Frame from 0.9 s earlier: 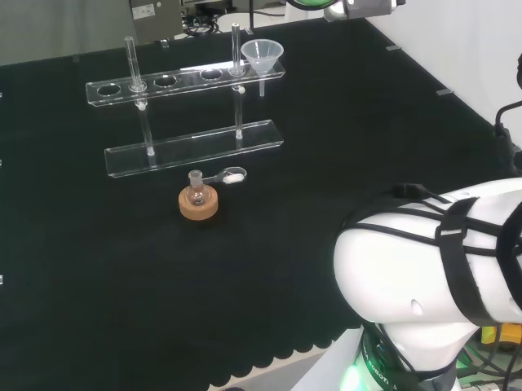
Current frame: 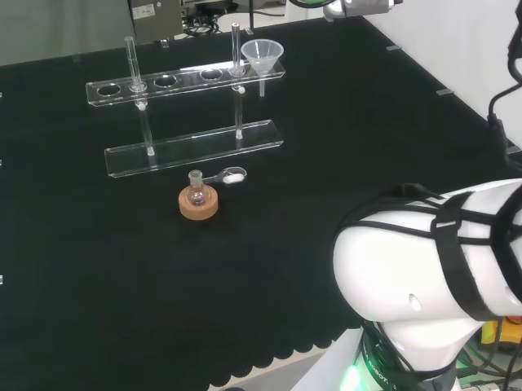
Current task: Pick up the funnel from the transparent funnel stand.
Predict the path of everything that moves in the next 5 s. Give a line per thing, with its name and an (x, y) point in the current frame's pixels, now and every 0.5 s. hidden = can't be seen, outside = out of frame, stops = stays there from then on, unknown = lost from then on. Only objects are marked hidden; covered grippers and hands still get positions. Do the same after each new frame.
robot's hand: outside outside outside outside outside (259, 23) (256, 31) (255, 42) (258, 50) stops

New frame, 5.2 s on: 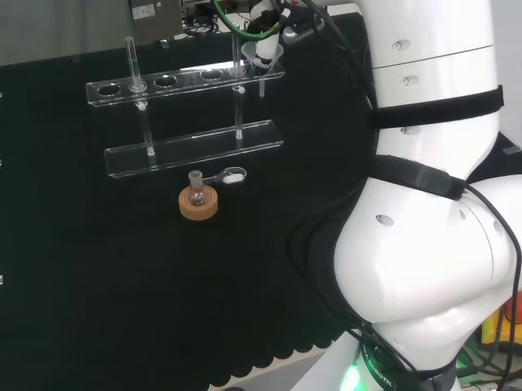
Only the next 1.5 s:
translucent plastic funnel: (262, 59) (263, 60) (265, 50) (267, 34)
robot's hand: (261, 54) (262, 55) (262, 47) (265, 31)

